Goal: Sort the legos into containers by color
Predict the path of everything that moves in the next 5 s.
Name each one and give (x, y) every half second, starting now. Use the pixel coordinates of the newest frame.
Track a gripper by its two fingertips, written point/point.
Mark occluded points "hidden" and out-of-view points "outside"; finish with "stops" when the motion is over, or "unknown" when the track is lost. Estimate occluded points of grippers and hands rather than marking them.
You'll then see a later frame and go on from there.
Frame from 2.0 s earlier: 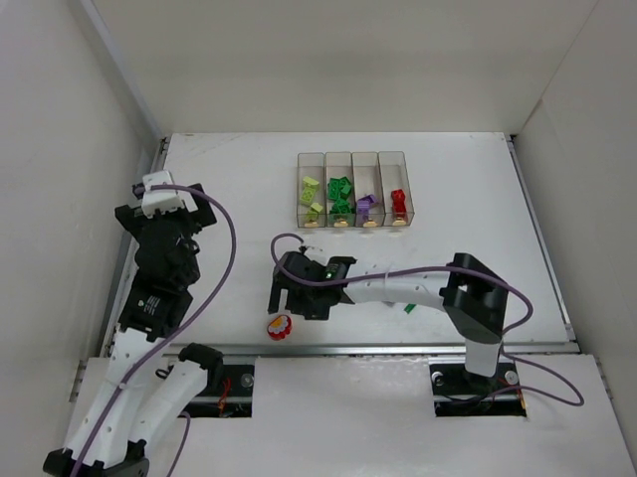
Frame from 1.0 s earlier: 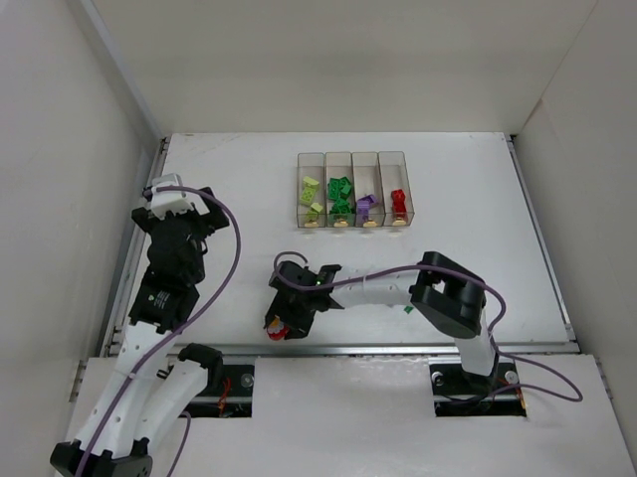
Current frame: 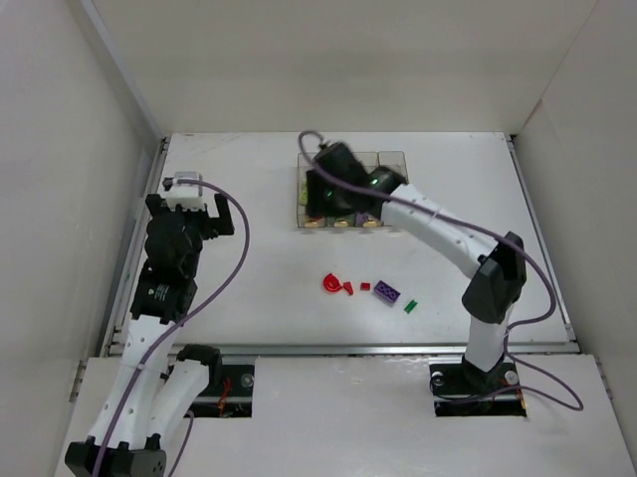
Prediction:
red round flower lego: hidden hidden (396, 182) (391, 174) (391, 169) stops
red arch lego: (331, 283) (331, 283) (331, 283) (331, 283) (331, 283) (332, 283) (332, 282) (337, 261) (416, 179) (405, 188) (394, 198)
robot's left gripper: (181, 201)/(224, 202) (217, 183)/(253, 202) (238, 168)/(269, 188) (229, 149)/(264, 164) (203, 198)/(242, 207) (196, 203)/(237, 207) (205, 212)/(245, 216) (206, 218)/(245, 221) (206, 219)/(244, 222) (215, 220)/(252, 224) (215, 221)/(252, 225)
robot's right gripper: (308, 212)/(326, 210) (386, 172)/(403, 168) (387, 180)/(415, 168) (375, 159)/(406, 149) (316, 249)/(340, 228) (327, 288)/(350, 268) (324, 291)/(342, 274) (319, 268)/(329, 259) (409, 165)/(423, 165) (401, 184)/(414, 183) (387, 184)/(414, 184)

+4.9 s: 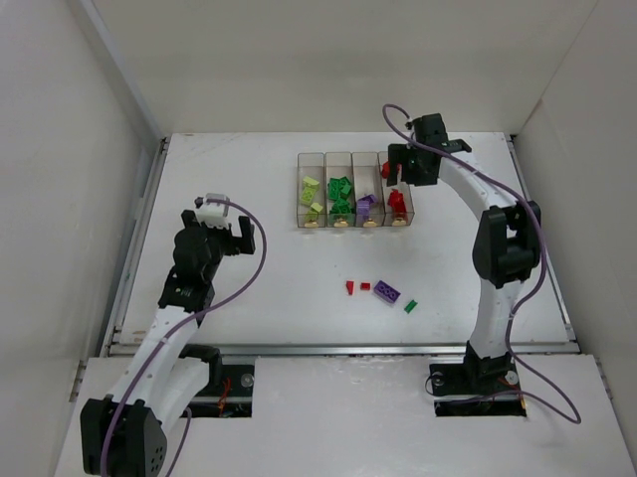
red slope lego: (349, 287) (349, 287) (349, 287) (349, 287) (360, 233) (393, 182) (399, 188) stops
small red square lego: (365, 286) (365, 286) (365, 286) (365, 286) (365, 286) (365, 286) (365, 286) (365, 286) (363, 290) (359, 281) (372, 251)
robot's right gripper: (388, 184)/(414, 184) (335, 238)/(359, 223) (339, 285)/(359, 269) (347, 288)/(352, 284) (345, 242)/(350, 240) (392, 176)/(408, 173) (365, 216)/(391, 202) (350, 295)/(368, 274) (354, 295)/(364, 282) (353, 285)/(356, 282) (369, 243)/(373, 241)

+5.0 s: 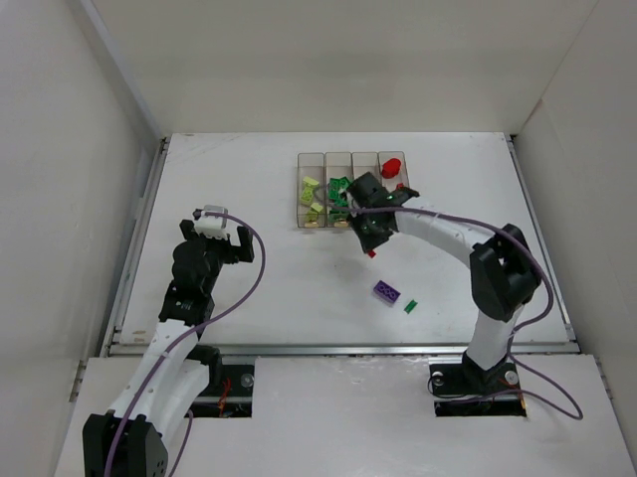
small red square lego: (371, 253) (398, 180) (396, 181) (396, 182) (396, 182) (396, 182) hidden hidden hidden (396, 182) (396, 182)
small green lego: (410, 306) (410, 306) (410, 306) (410, 306) (410, 306) (415, 299) hidden hidden (337, 187) stops
purple rectangular lego: (386, 292) (386, 292) (386, 292) (386, 292) (386, 292) (386, 292) (386, 292) (386, 292) (386, 292) (386, 292) (377, 278)
robot's left gripper: (213, 226)/(250, 231) (212, 226)/(249, 231) (212, 226)/(249, 230) (211, 224)/(249, 229) (212, 224)/(249, 229) (211, 224)/(249, 228) (209, 224)/(246, 228) (192, 227)/(229, 227) stops
robot's right gripper: (367, 249)/(370, 247) (395, 162)/(409, 162) (401, 195)/(431, 198) (410, 271)/(431, 291) (408, 303)/(422, 320) (412, 310)/(414, 314) (380, 194)/(386, 195) (331, 197)/(341, 193) (337, 200)/(365, 188) (364, 297)/(391, 281) (377, 298)/(387, 292)

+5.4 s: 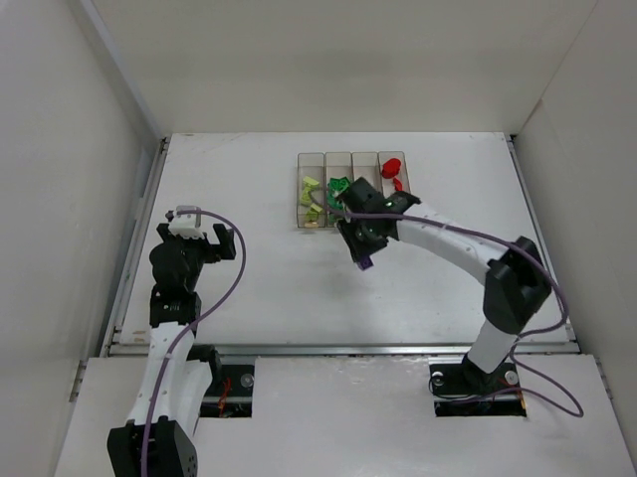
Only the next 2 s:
purple rectangular lego: (363, 259) (368, 173) (364, 181) stops
robot's right gripper: (356, 258)/(366, 253) (363, 167)/(375, 167) (365, 156)/(399, 156) (501, 155)/(532, 177) (499, 168)/(528, 190)

